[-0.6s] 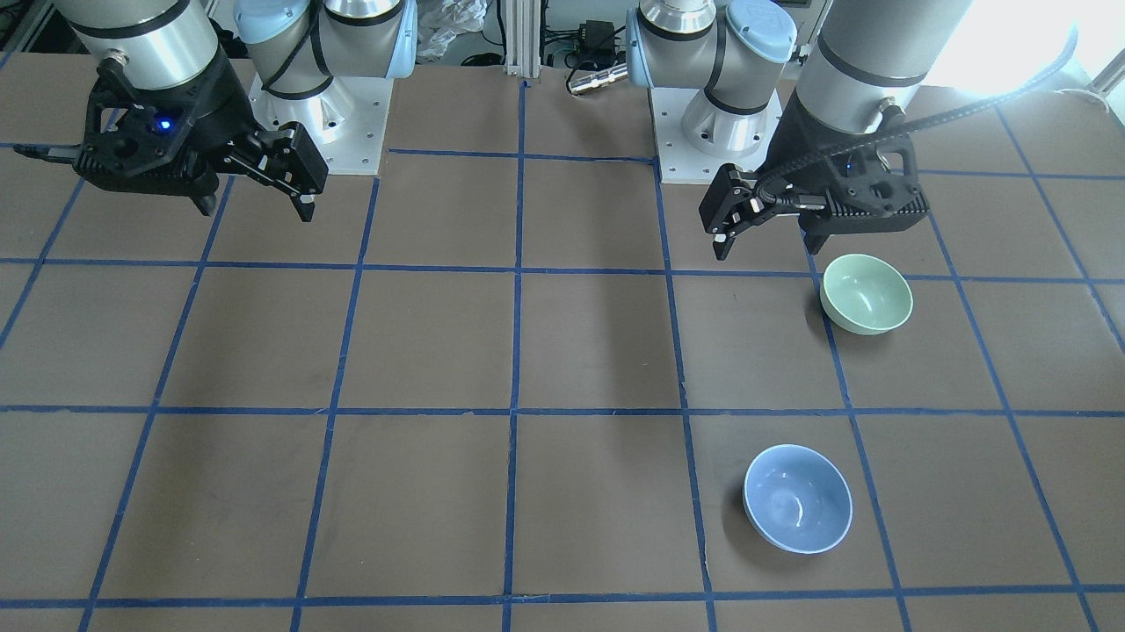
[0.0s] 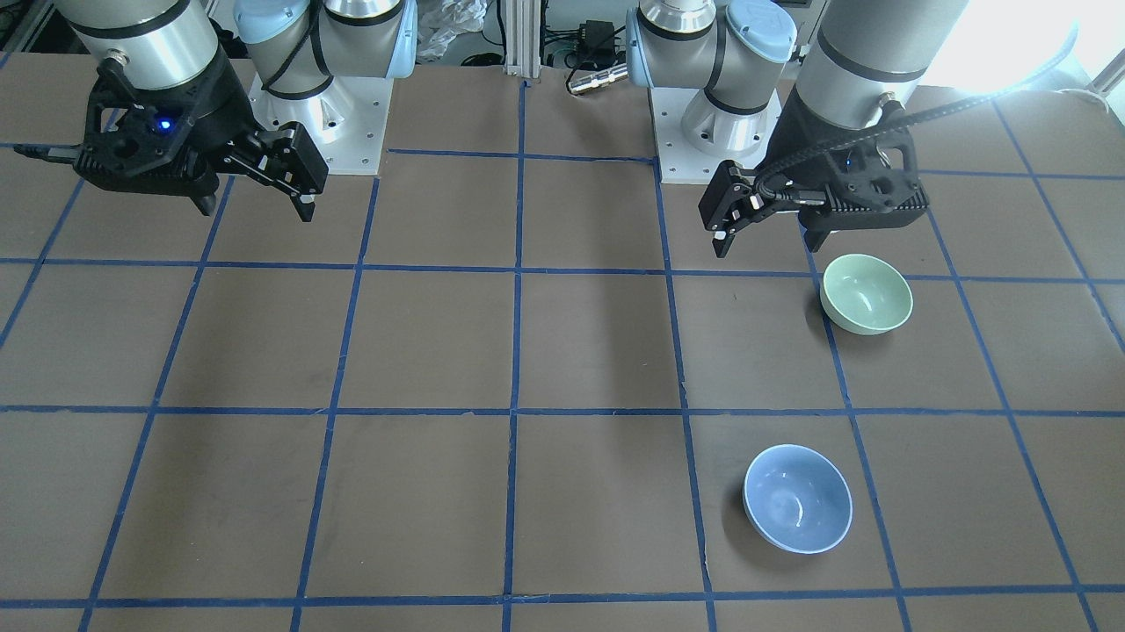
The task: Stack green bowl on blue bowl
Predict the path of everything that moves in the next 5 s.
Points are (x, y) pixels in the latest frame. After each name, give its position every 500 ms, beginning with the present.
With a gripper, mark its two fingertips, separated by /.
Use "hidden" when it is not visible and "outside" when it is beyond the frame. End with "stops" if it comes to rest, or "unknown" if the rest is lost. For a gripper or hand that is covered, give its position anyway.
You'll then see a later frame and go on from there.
green bowl: (867, 295) (867, 295) (867, 295) (867, 295) (867, 295) (867, 295) (869, 296) (873, 297) (871, 313) (852, 372) (833, 429)
robot's left gripper: (804, 246)/(721, 250) (807, 246)/(723, 249) (819, 250)/(735, 252) (898, 275)/(822, 276) (962, 276)/(897, 273) (960, 289)/(903, 285) (920, 287)/(873, 284) (895, 293)/(882, 292) (915, 307)/(913, 307) (915, 350)/(912, 350) (872, 425)/(869, 425)

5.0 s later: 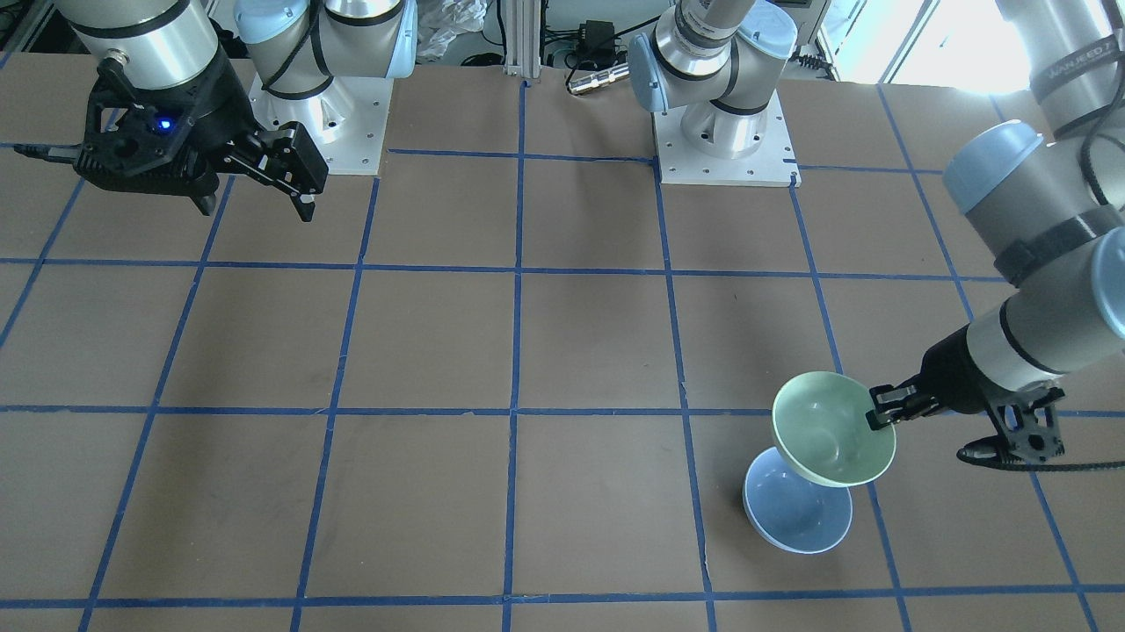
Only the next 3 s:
green bowl: (833, 428) (821, 453) (809, 478) (803, 491) stops
robot's left gripper: (873, 422)/(870, 423) (855, 475)/(852, 476) (847, 483)/(845, 483) (848, 479)/(840, 480) (864, 462)/(820, 465) (842, 356)/(762, 352) (804, 248)/(720, 245)

